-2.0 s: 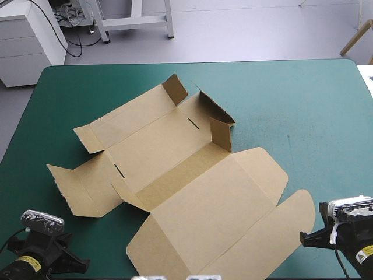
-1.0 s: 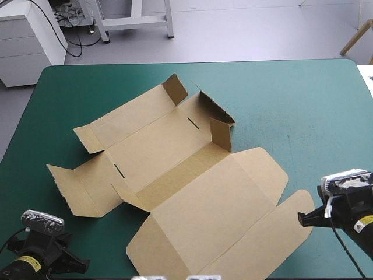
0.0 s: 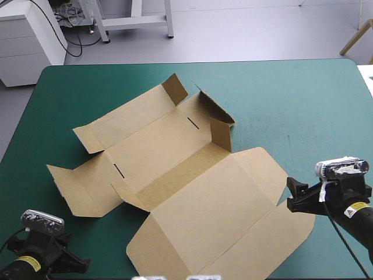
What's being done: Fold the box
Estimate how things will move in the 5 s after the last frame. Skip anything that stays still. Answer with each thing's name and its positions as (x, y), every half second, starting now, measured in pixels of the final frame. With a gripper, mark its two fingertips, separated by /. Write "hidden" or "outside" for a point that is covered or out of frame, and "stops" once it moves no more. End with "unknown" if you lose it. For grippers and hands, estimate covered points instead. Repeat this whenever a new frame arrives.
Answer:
brown cardboard box: (188, 184) (188, 184) (188, 184) (188, 184) (188, 184) (189, 184) (193, 185) (194, 187) (182, 189) (165, 188) (159, 190)
left gripper: (71, 236)/(63, 234) (71, 236)/(63, 234) (69, 235)/(61, 233) (69, 235)/(61, 233) (69, 235)/(61, 233) (69, 235)/(61, 233) (69, 234)/(60, 232) (65, 228)/(57, 226) (54, 225)/(47, 223) stops
right gripper: (287, 184)/(290, 178) (280, 162)/(283, 156) (255, 119)/(257, 113) (214, 122)/(219, 114) (213, 131)/(219, 123) (214, 134)/(220, 127) (216, 132)/(219, 128) (213, 131)/(216, 127) (191, 129)/(193, 124) (166, 132)/(167, 127) (159, 138)/(159, 133)

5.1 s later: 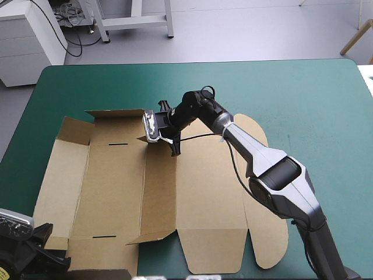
left gripper: (52, 225)/(45, 223) (52, 225)/(45, 223) (52, 225)/(45, 223) (50, 225)/(43, 223) (51, 225)/(44, 223) (53, 225)/(46, 223) (58, 220)/(50, 219) (69, 193)/(62, 192) (47, 154)/(41, 152) (4, 174)/(0, 174) (15, 182)/(10, 189)
right gripper: (158, 139)/(159, 134) (163, 131)/(164, 117) (215, 106)/(222, 92) (297, 104)/(309, 97) (327, 150)/(341, 143) (326, 200)/(339, 195) (311, 219)/(322, 213) (306, 219)/(315, 214) stops

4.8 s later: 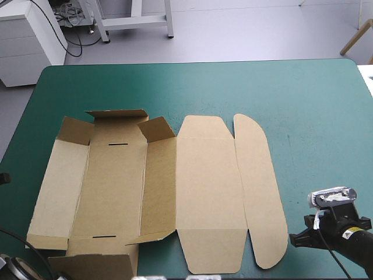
brown cardboard box: (159, 191) (159, 191) (159, 191) (159, 191) (159, 190) (160, 190) (159, 191) (160, 190) (160, 190) (163, 190) (168, 186)
left gripper: (6, 178)/(0, 185) (28, 186)/(24, 193) (37, 190)/(34, 198) (50, 194)/(45, 206) (53, 195)/(50, 202) (54, 195)/(51, 201) (54, 196)/(48, 206) (65, 194)/(57, 204) (68, 197)/(62, 202) (72, 196)/(68, 200) (79, 177)/(75, 179)

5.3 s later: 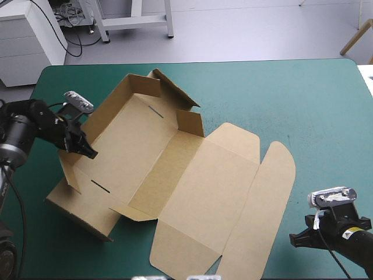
brown cardboard box: (174, 177) (197, 183) (215, 196) (218, 198) (215, 197) (214, 196) stops
left gripper: (85, 139)/(81, 137) (132, 118)/(130, 113) (174, 122)/(173, 117) (184, 126)/(184, 121) (182, 129)/(182, 123) stops
right gripper: (305, 219)/(314, 214) (305, 219)/(314, 214) (305, 219)/(314, 214) (305, 219)/(314, 214) (305, 219)/(314, 214) (304, 210)/(312, 205) (303, 196)/(308, 190) (302, 181)/(305, 175) (291, 144)/(295, 139) (280, 128)/(284, 123) (271, 147)/(274, 142)

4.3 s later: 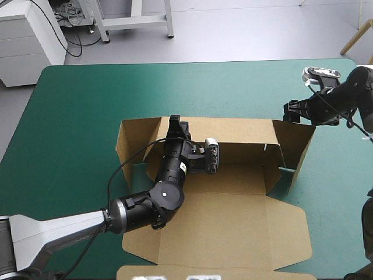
brown cardboard box: (215, 195) (213, 195) (212, 194) (209, 194) (206, 192) (209, 190) (212, 189) stops
left gripper: (184, 130)/(184, 125) (183, 130)/(183, 125) (182, 130)/(182, 124) (181, 129)/(181, 124) (179, 128)/(179, 123) (179, 128)/(179, 123) (178, 128)/(178, 123) (179, 128)/(179, 123) (179, 130)/(178, 121) (181, 140)/(177, 116) (183, 138)/(174, 117)
right gripper: (284, 120)/(289, 116) (275, 139)/(278, 134) (266, 158)/(268, 152) (255, 171)/(256, 166) (247, 172)/(248, 167) (253, 160)/(256, 154) (255, 154)/(261, 148) (256, 152)/(261, 148) (257, 152)/(261, 148) (257, 150)/(262, 146) (258, 144)/(263, 141)

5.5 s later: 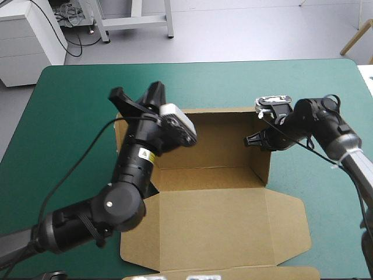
brown cardboard box: (210, 194) (213, 189) (210, 189) (210, 189) (210, 189) (214, 191) (218, 193) (220, 190) (218, 167) (206, 166) (197, 171)
left gripper: (159, 85)/(118, 92) (87, 118)/(46, 108) (61, 130)/(40, 125) (56, 130)/(43, 128) (64, 127)/(57, 127) (69, 126)/(64, 130) (73, 125)/(70, 133) (84, 123)/(81, 135) (88, 120)/(86, 133) (97, 114)/(97, 125) (100, 114)/(100, 125)
right gripper: (257, 138)/(262, 136) (251, 132)/(256, 131) (253, 125)/(260, 124) (256, 114)/(266, 112) (251, 128)/(265, 124) (252, 132)/(263, 129) (253, 136)/(260, 134) (255, 134)/(260, 133) (267, 110)/(272, 108) (256, 105)/(261, 103) (240, 109)/(246, 107)

